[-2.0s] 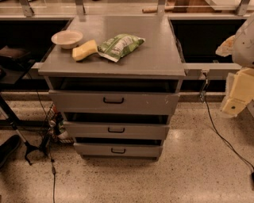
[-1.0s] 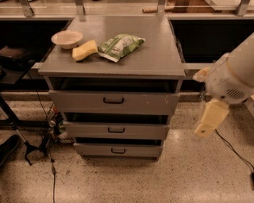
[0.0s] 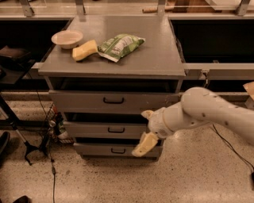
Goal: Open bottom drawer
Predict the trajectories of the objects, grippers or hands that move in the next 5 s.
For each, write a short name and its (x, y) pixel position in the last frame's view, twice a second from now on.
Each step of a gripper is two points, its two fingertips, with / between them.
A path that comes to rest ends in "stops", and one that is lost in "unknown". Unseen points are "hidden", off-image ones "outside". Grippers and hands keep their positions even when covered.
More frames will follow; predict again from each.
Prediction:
robot gripper with yellow fingers: (142, 114)/(134, 155) (127, 114)/(117, 150) (121, 121)/(111, 155) (121, 132)/(113, 166) (123, 138)/(115, 170) (124, 142)/(118, 173) (127, 148)/(122, 176) (129, 152)/(122, 179) (128, 152)/(118, 178) (126, 152)/(114, 176) (124, 151)/(110, 174)

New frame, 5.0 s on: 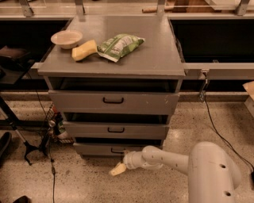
robot gripper with yellow fingers: (124, 151)/(110, 174) (118, 151)/(105, 174) (113, 149)/(101, 172) (113, 148)/(101, 170) (113, 147)/(102, 169) (113, 148)/(102, 170) (113, 149)/(102, 170) (113, 149)/(103, 170) (113, 149)/(103, 171) (113, 149)/(104, 172) (113, 149)/(105, 174)

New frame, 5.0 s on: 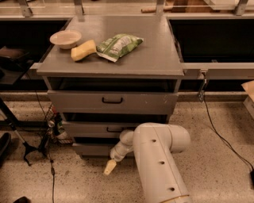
robot gripper with yellow fingers: (113, 149)/(105, 174) (113, 150)/(106, 175) (113, 152)/(106, 178) (113, 154)/(106, 181) (113, 158)/(108, 186) (114, 162)/(109, 192) (114, 164)/(108, 193) (113, 162)/(105, 191) (110, 160)/(101, 188) (110, 158)/(101, 185) (110, 156)/(102, 184)

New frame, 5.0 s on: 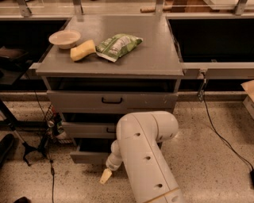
grey drawer with black handle: (116, 152) (116, 152) (116, 153) (116, 155) (116, 156) (116, 157) (115, 158) (115, 159) stops
robot gripper with yellow fingers: (110, 156)/(102, 184) (111, 157)/(103, 185) (112, 158)/(105, 187) (113, 162)/(107, 191) (114, 165)/(108, 195) (114, 167)/(109, 196) (114, 169)/(109, 199) (114, 171)/(110, 201) (114, 173)/(111, 201) (114, 174)/(112, 201) (116, 172)/(114, 201)

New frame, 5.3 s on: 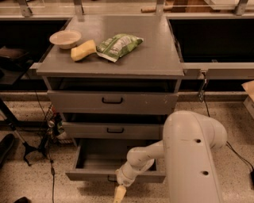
grey drawer with black handle: (115, 161) (115, 161) (115, 161) (115, 161) (115, 161) (115, 161) (115, 161) (115, 162) (115, 164) (115, 165) (115, 167)
robot gripper with yellow fingers: (117, 171)/(115, 201) (117, 162)/(113, 196) (116, 157)/(110, 189) (114, 156)/(107, 187) (114, 157)/(108, 188) (115, 160)/(110, 192) (115, 163)/(111, 195) (116, 166)/(112, 198) (116, 169)/(114, 201) (116, 171)/(115, 201) (116, 174)/(115, 201)

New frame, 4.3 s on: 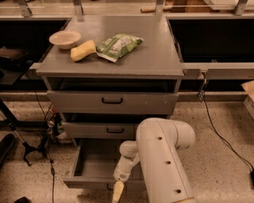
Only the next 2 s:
robot gripper with yellow fingers: (116, 170)/(115, 201) (116, 173)/(115, 201) (116, 175)/(116, 201) (115, 177)/(116, 201) (115, 178)/(116, 201)

